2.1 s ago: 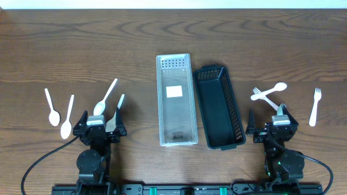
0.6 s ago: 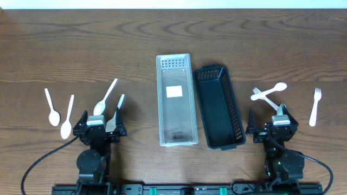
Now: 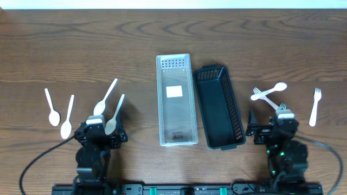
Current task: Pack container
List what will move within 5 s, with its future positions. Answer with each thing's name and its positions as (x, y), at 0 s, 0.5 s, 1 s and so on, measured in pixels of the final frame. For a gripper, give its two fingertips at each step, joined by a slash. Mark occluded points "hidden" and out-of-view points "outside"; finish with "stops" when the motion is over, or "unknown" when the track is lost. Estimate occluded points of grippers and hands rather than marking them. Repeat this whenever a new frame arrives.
black plastic basket: (219, 107) (219, 107) (219, 107) (219, 107) (216, 108) (214, 108) (214, 108) (214, 108) (214, 108) (214, 105) (213, 95)
robot's left gripper: (90, 118)/(118, 115) (82, 121)/(114, 117) (92, 120)/(122, 118) stops
robot's right gripper: (251, 110)/(281, 109) (262, 111)/(287, 110) (266, 125)/(268, 125) (254, 131)/(257, 132) (237, 129)/(241, 130) (236, 121)/(241, 122) (235, 119)/(235, 119) (212, 148)/(212, 148) (214, 161)/(214, 161) (213, 155)/(213, 155) (210, 143)/(210, 143)

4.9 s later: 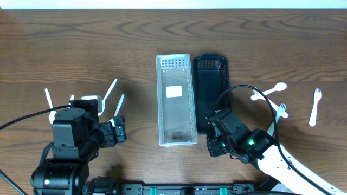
robot's right gripper: (209, 143)/(210, 142) (209, 140)/(209, 139) (245, 88)/(245, 88) (240, 90)/(240, 90) (228, 84)/(228, 84) (224, 86)/(225, 86) (237, 82)/(263, 86) (280, 47)/(304, 66) (279, 63)/(299, 82) (272, 73)/(291, 90) (267, 79)/(285, 96)

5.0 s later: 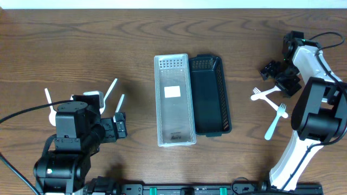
white plastic spoon: (269, 91) (269, 91) (269, 91) (269, 91) (268, 91) (269, 91) (235, 70) (215, 101) (209, 105) stops
robot's right gripper: (267, 79)/(285, 96) (265, 81)/(282, 96) (267, 84)/(276, 93) (270, 87)/(274, 91) (272, 89)/(273, 90) (271, 88)/(272, 89) (231, 67)/(233, 68) (213, 96)/(215, 96) (206, 77)/(225, 77) (280, 80)/(305, 97) (267, 106)/(289, 122)

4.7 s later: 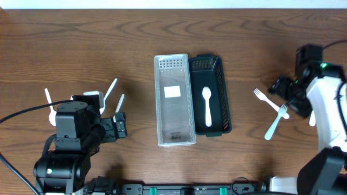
pale mint plastic fork: (276, 122) (276, 122) (276, 122) (276, 122) (276, 123) (276, 113) (257, 86) (218, 92) (215, 98) stops
robot's right gripper: (274, 96)/(297, 112) (267, 109)/(288, 125) (267, 115)/(284, 130) (272, 121)/(278, 126) (274, 122)/(276, 125) (274, 124)/(276, 126) (253, 82)/(256, 82) (212, 94)/(214, 94) (203, 93)/(218, 89) (260, 63)/(292, 54) (264, 85)/(288, 79)

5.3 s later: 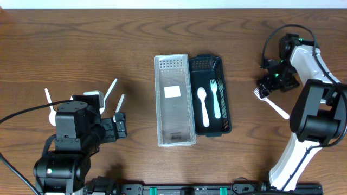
white plastic fork: (271, 103) (271, 103) (272, 103) (271, 102) (271, 101) (250, 62) (206, 70) (208, 95) stops
robot's right gripper: (262, 97)/(282, 92) (262, 104)/(282, 98) (266, 102)/(276, 100) (270, 101)/(273, 100) (269, 100)/(272, 100) (244, 57)/(246, 57) (204, 70)/(206, 69) (205, 89)/(210, 88) (210, 56)/(229, 56) (334, 48)/outside (322, 82)/outside

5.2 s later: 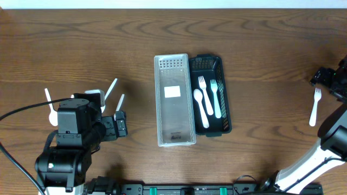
white plastic fork: (315, 107) (315, 107) (315, 107) (313, 106) (308, 104) (282, 86) (243, 79) (208, 105) (204, 108) stops
robot's left gripper: (94, 117)/(124, 115) (94, 117)/(124, 115) (94, 117)/(124, 115) (94, 117)/(124, 115) (94, 117)/(124, 115) (94, 117)/(124, 115) (94, 117)/(124, 115) (94, 117)/(124, 115) (93, 121)/(124, 120) (102, 103)/(129, 105) (106, 108)/(131, 111)
robot's right gripper: (316, 85)/(341, 99) (306, 89)/(330, 101) (306, 88)/(326, 99) (312, 92)/(320, 96) (312, 94)/(317, 97) (299, 50)/(306, 52) (225, 66)/(231, 65) (201, 87)/(211, 84) (216, 54)/(246, 48) (278, 55)/(311, 61) (268, 72)/(298, 78)

